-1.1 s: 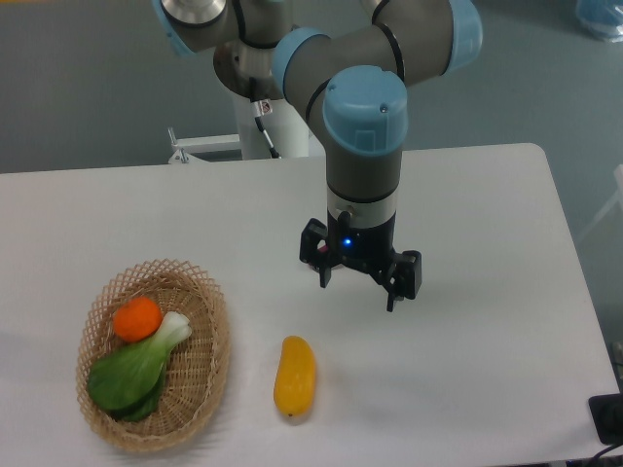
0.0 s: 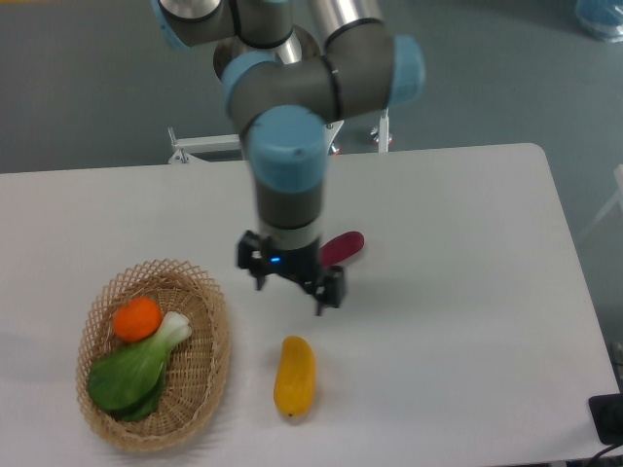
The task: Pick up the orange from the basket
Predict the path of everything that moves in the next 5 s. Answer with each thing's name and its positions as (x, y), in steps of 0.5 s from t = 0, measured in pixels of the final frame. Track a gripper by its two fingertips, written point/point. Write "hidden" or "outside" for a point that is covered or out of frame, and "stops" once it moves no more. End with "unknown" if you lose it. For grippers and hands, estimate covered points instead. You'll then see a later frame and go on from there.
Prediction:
orange: (137, 319) (137, 319) (137, 319) (137, 319) (137, 319) (137, 319) (135, 320) (132, 319) (149, 323) (228, 317) (304, 299)
gripper: (321, 309)/(266, 286) (200, 321)/(151, 295) (164, 323)/(122, 293) (159, 328)/(120, 302) (156, 329)/(118, 303) (154, 328)/(120, 305) (148, 325)/(126, 309) (144, 321)/(122, 307) (159, 327)/(135, 313) (254, 312)/(229, 297) (339, 296)/(313, 279)

